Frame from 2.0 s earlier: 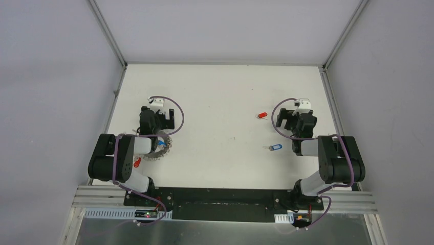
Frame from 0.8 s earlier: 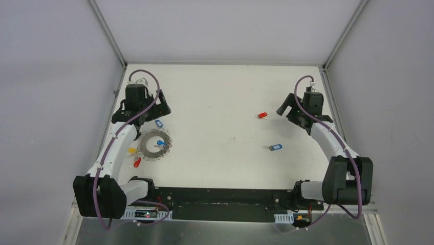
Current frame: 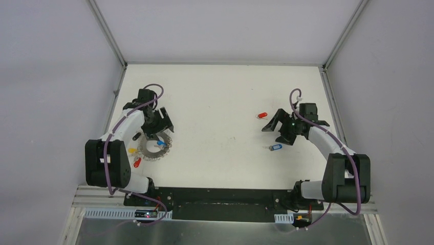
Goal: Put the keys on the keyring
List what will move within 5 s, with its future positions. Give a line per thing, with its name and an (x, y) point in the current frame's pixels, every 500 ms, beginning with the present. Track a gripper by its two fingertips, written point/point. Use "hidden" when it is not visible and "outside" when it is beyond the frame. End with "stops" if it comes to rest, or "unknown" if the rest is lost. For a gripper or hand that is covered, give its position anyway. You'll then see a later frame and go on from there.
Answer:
large metal keyring with tagged keys: (155, 145) (155, 145) (159, 140) (199, 136) (211, 139) stops
robot's left gripper: (160, 139)/(173, 131) (159, 138)/(171, 131) (165, 134)/(177, 127) (209, 139)/(222, 135) (202, 126)/(214, 119) (182, 153)/(193, 144) (185, 150)/(197, 142) (177, 148)/(189, 140) (172, 152)/(184, 143) (174, 155)/(185, 146) (174, 156)/(186, 147)
robot's right gripper: (263, 129)/(275, 139) (261, 130)/(273, 139) (260, 129)/(271, 138) (255, 126)/(266, 134) (242, 127)/(255, 133) (224, 130)/(236, 131) (207, 132)/(216, 131) (202, 140)/(211, 138) (206, 141)/(213, 139) (206, 138)/(212, 137) (208, 145)/(214, 146)

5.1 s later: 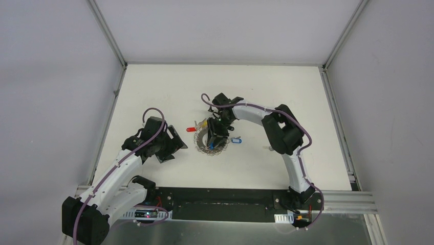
large metal keyring with tagged keys: (211, 139) (211, 140) (211, 140) (211, 142) (214, 155) (215, 160) (215, 160) (212, 161) (206, 164) stops
robot's left gripper: (174, 156)/(186, 147) (174, 156)/(186, 147) (173, 158)/(185, 149) (174, 159)/(185, 150) (176, 159)/(186, 150) (185, 157)/(191, 152) (198, 156)/(205, 152) (203, 148)/(210, 144) (196, 153)/(203, 150) (204, 158)/(210, 155) (218, 158)/(223, 156)
robot's right gripper: (208, 146)/(213, 146) (201, 144)/(203, 145) (203, 145)/(206, 146) (208, 140)/(214, 140) (210, 161)/(215, 161) (212, 149)/(219, 149) (232, 144)/(240, 146) (220, 148)/(229, 150) (215, 148)/(224, 149) (226, 156)/(232, 157) (227, 156)/(228, 156)

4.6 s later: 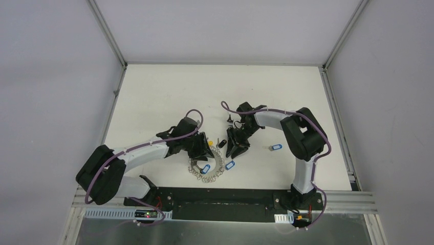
large metal keyring with tagged keys: (206, 164) (206, 164) (206, 164) (207, 166) (207, 167) (208, 168) (206, 163) (212, 152) (218, 150) (220, 153) (221, 154)
robot's left gripper: (208, 159)/(214, 157) (219, 158)/(223, 157) (222, 160)/(224, 159) (221, 162)/(224, 161) (223, 165)/(225, 165) (223, 164)/(223, 164) (219, 153)/(219, 153) (209, 142)/(209, 142) (209, 141)/(209, 141) (217, 141)/(217, 141) (219, 141)/(219, 141)
robot's right gripper: (227, 156)/(231, 157) (227, 156)/(228, 157) (225, 160)/(225, 160) (224, 160)/(224, 160) (224, 161)/(224, 161) (224, 161)/(224, 161) (222, 147)/(228, 148) (220, 130)/(227, 129) (221, 131)/(223, 122) (218, 142)/(217, 136) (218, 141)/(218, 141)

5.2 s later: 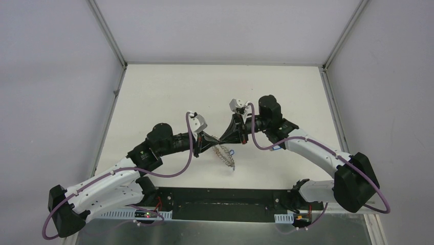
robot's right gripper: (218, 142)/(218, 142) (223, 141)/(223, 141) (229, 136)/(229, 136) (227, 140)/(227, 140) (224, 143)/(224, 143) (221, 144)/(221, 144) (221, 145)/(221, 142) (225, 144)/(226, 133) (222, 141)/(221, 135) (220, 140)/(220, 140) (219, 141)/(219, 141)

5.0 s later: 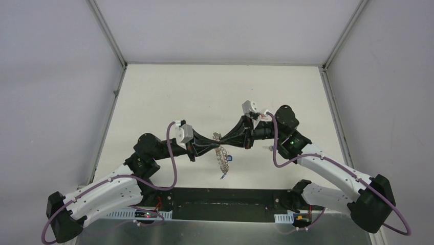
large metal keyring with tagged keys: (221, 154) (226, 154) (231, 155) (230, 163) (228, 164) (226, 163) (224, 162) (222, 160) (224, 159) (226, 157) (225, 162)
robot's left gripper: (219, 144)/(219, 144) (213, 139)/(216, 149) (219, 144)/(220, 151) (224, 146)/(224, 150) (225, 151)/(225, 154) (225, 153)/(225, 153) (220, 154)/(220, 154) (219, 152)/(219, 152) (219, 151)/(219, 151) (219, 151)/(219, 152) (209, 148)/(210, 160)
robot's right gripper: (219, 141)/(219, 141) (222, 145)/(222, 145) (228, 146)/(228, 146) (228, 152)/(228, 152) (226, 151)/(226, 151) (225, 152)/(225, 152) (227, 156)/(227, 145) (222, 150)/(221, 145) (219, 151)/(218, 146) (218, 149)/(218, 149) (221, 153)/(221, 153)

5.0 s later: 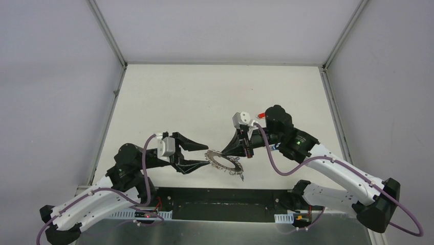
large metal keyring with tagged keys: (224, 162) (226, 162) (225, 163) (224, 164) (224, 164) (218, 164) (216, 160) stops
robot's left gripper: (208, 147)/(209, 159) (211, 149)/(213, 157) (217, 151)/(219, 155) (222, 154)/(222, 154) (220, 155)/(220, 155) (213, 157)/(213, 157) (210, 150)/(210, 150) (210, 148)/(210, 148) stops
robot's right gripper: (221, 154)/(221, 154) (221, 151)/(221, 151) (221, 151)/(221, 151) (221, 152)/(221, 152) (220, 153)/(220, 151) (220, 153)/(219, 145) (218, 153)/(217, 147) (215, 152)/(213, 146) (215, 148)/(214, 139) (216, 150)/(216, 140) (214, 151)/(213, 143)

